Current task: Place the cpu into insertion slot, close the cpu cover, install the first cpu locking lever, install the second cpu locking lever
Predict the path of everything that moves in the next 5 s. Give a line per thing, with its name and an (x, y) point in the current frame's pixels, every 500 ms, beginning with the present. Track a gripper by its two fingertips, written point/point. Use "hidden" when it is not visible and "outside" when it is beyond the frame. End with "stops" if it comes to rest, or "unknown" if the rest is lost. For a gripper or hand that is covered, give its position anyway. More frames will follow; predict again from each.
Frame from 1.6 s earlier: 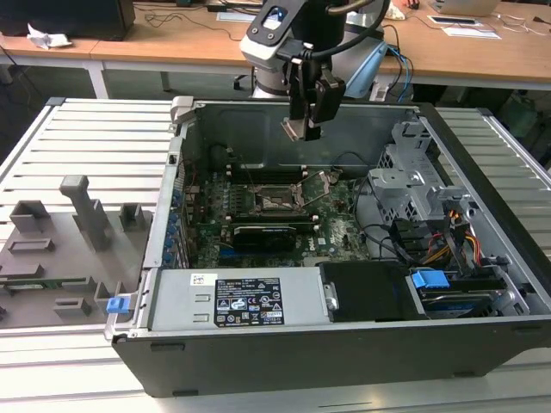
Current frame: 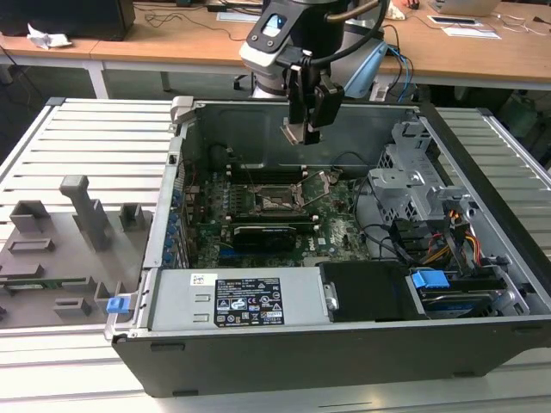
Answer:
silver CPU chip: (298, 133) (298, 134) (298, 135) (298, 136) (298, 137) (298, 139) (298, 140) (297, 142) (297, 144) (297, 146) (297, 149)
gripper: (310, 144)/(297, 127) (309, 145)/(297, 128) (309, 146)/(297, 129) (309, 147)/(297, 130) (309, 148)/(297, 131) (309, 149)/(297, 132) (308, 151)/(296, 134) (308, 153)/(297, 135) (307, 155)/(297, 137) (306, 157)/(298, 139) (305, 160)/(298, 142)

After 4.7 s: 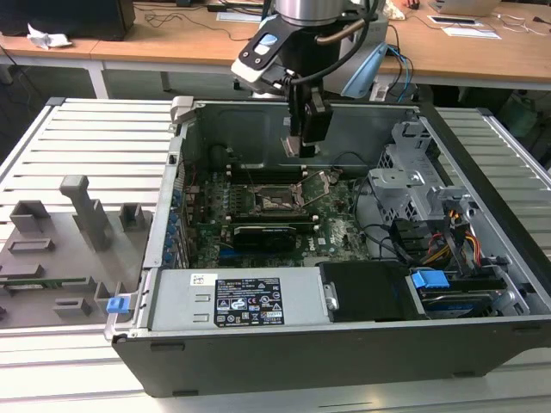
silver CPU chip: (297, 147) (297, 150) (297, 152) (296, 154) (296, 156) (296, 157) (295, 159) (295, 160) stops
gripper: (305, 158)/(298, 140) (305, 161)/(298, 143) (304, 164)/(297, 146) (304, 166)/(297, 148) (304, 168)/(297, 150) (303, 169)/(297, 151) (303, 171)/(296, 153) (303, 172)/(296, 154) (303, 173)/(296, 155) (302, 175)/(295, 157) (299, 177)/(293, 158)

